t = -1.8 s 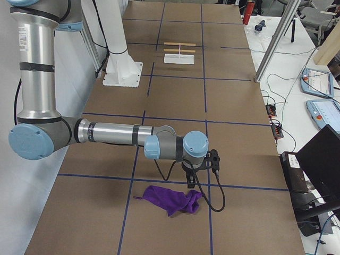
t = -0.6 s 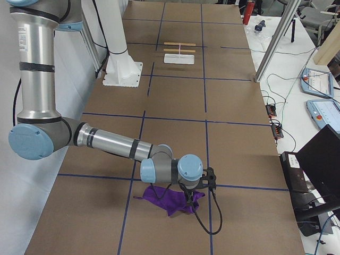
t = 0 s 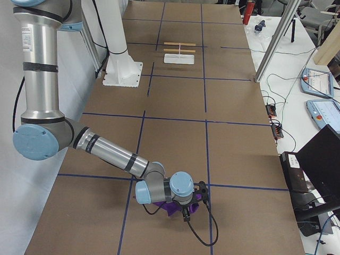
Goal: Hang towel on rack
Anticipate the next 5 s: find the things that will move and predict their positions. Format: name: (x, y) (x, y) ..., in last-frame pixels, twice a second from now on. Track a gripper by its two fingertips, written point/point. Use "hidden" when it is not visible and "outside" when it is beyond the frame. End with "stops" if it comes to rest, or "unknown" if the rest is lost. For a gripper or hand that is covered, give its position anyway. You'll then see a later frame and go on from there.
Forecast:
purple towel: (172, 200) (174, 199) (177, 199) (179, 198) (209, 172) (225, 130) (228, 97) (219, 77) (211, 56) (205, 55) (200, 53)
robot's left gripper: outside outside outside outside outside outside outside (220, 4)/(222, 2) (217, 15)/(222, 9) (215, 27)/(221, 19) (215, 33)/(220, 26)
robot's right gripper: (182, 196)/(186, 215) (181, 194)/(185, 213) (181, 198)/(184, 210) (192, 192)/(192, 193) (215, 163)/(215, 164) (234, 119)/(235, 120) (235, 81)/(235, 81) (228, 57)/(228, 58) (211, 47)/(211, 47) (203, 44)/(203, 44) (200, 44)/(201, 44)

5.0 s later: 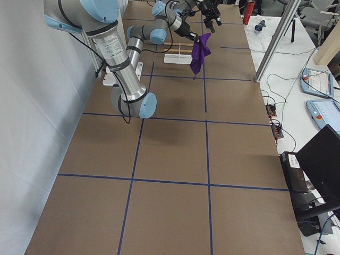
robot's left gripper: (215, 33)/(221, 26) (214, 34)/(220, 28) (212, 36)/(218, 30) (209, 40)/(214, 35) (206, 42)/(212, 37) (206, 42)/(211, 37) (208, 41)/(209, 40) (208, 40)/(208, 40) (207, 38)/(207, 38) stops
robot's right gripper: (200, 43)/(201, 44) (202, 45)/(203, 45) (203, 45)/(204, 45) (201, 45)/(202, 45) (201, 44)/(201, 44) (201, 44)/(201, 44) (201, 44)/(201, 44) (200, 44)/(201, 44) (198, 42)/(200, 43) (193, 41)/(199, 44) (183, 50)/(191, 53)

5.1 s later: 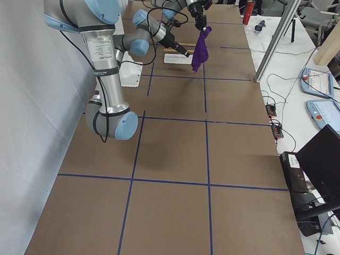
purple towel: (201, 50) (195, 44) (190, 42) (186, 44) (183, 46) (184, 49) (184, 51) stops
robot's left gripper: (206, 35)/(206, 35) (201, 28)/(201, 28) (188, 32)/(188, 32) (185, 31)/(185, 31) (188, 33)/(188, 34) (190, 36)/(190, 37) (190, 34)/(192, 37) (193, 24)/(196, 32) (200, 14)/(201, 23) (204, 5)/(202, 13) outside
robot's right gripper: (181, 52)/(189, 56) (182, 72)/(190, 77) (189, 96)/(198, 105) (188, 104)/(196, 114) (187, 107)/(194, 119) (187, 109)/(194, 121) (187, 112)/(193, 125) (187, 115)/(193, 127) (187, 118)/(192, 131) (187, 124)/(190, 139) (193, 141)/(195, 158)

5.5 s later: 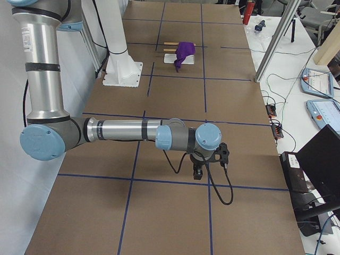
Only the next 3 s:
robot's left gripper: outside outside outside stops
robot's right gripper: (195, 155)/(195, 174) (194, 158)/(194, 177) (194, 159)/(193, 178) (193, 159)/(193, 179) stops

